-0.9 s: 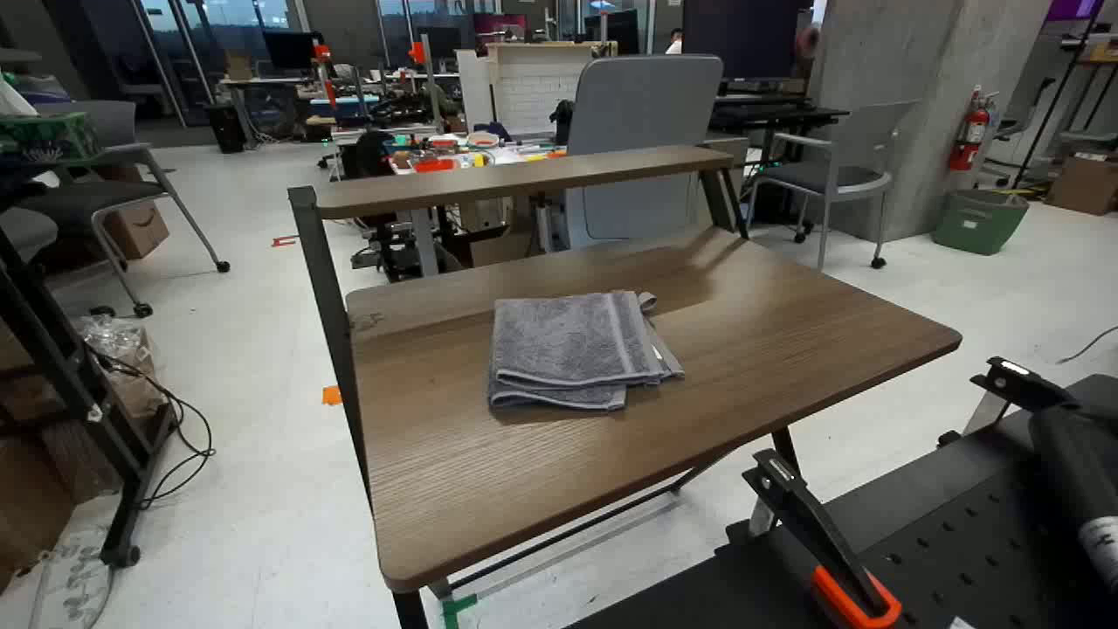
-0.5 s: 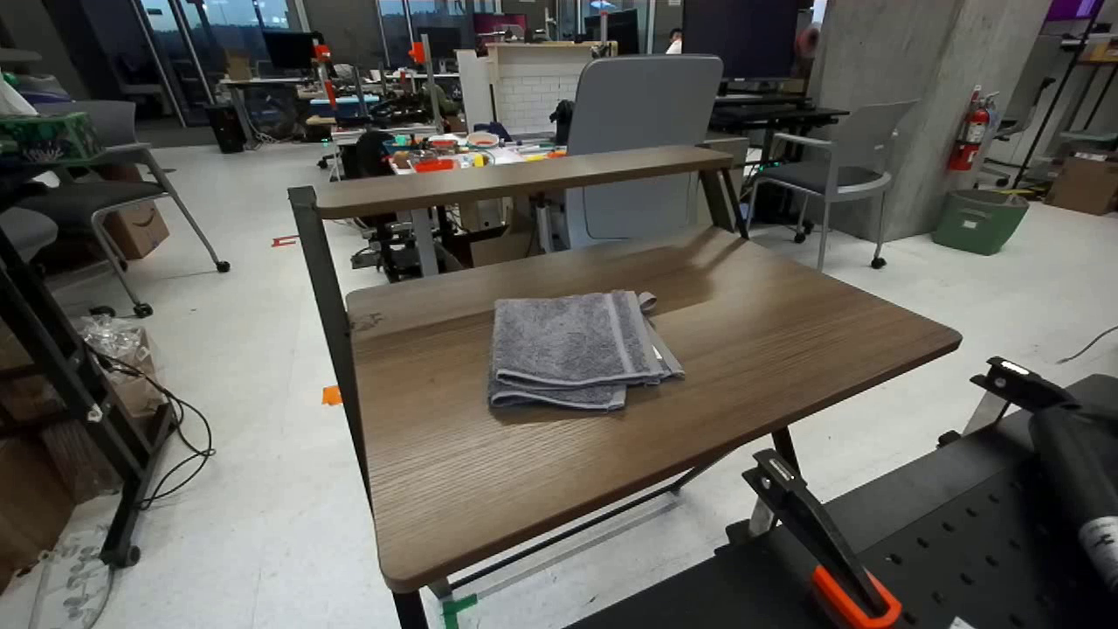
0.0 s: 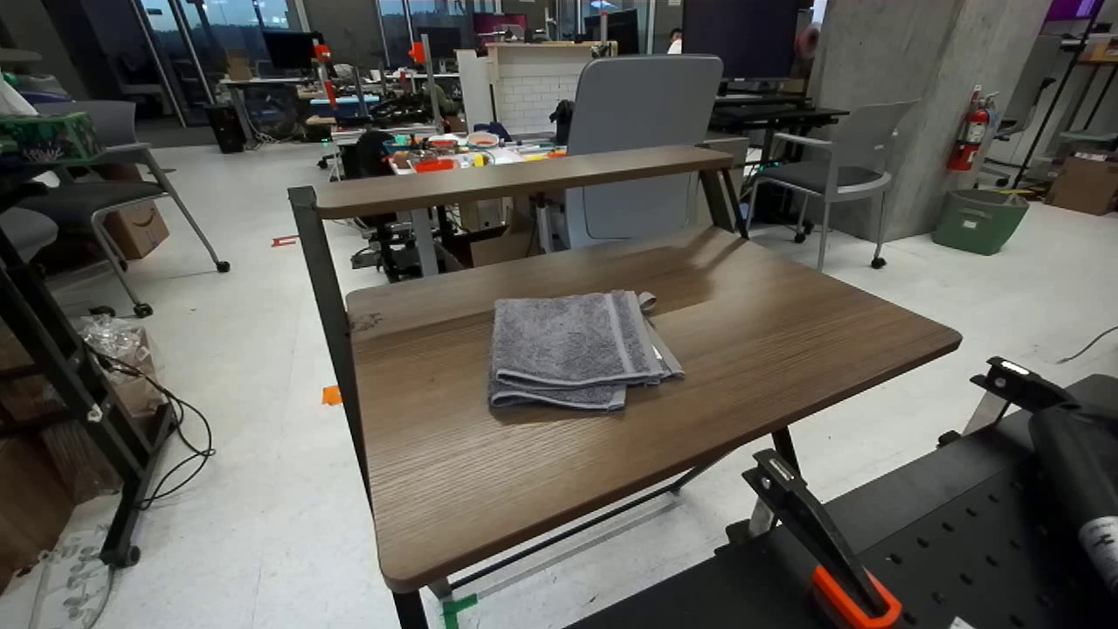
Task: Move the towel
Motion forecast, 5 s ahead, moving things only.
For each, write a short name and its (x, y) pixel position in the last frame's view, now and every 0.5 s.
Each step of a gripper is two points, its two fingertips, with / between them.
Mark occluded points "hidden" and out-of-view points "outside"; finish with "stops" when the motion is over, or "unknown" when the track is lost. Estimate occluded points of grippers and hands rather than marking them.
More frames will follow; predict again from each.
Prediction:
folded gray towel: (576, 349) (576, 349) (576, 349) (576, 349) (576, 349) (576, 349) (576, 349) (577, 348) (579, 342) (601, 330) (669, 306)
gripper: outside outside outside outside outside (934, 158)/(785, 162) (724, 276)/(605, 274) (634, 316)/(541, 311) (589, 347)/(509, 340) (600, 334)/(528, 326) (678, 310)/(614, 300)

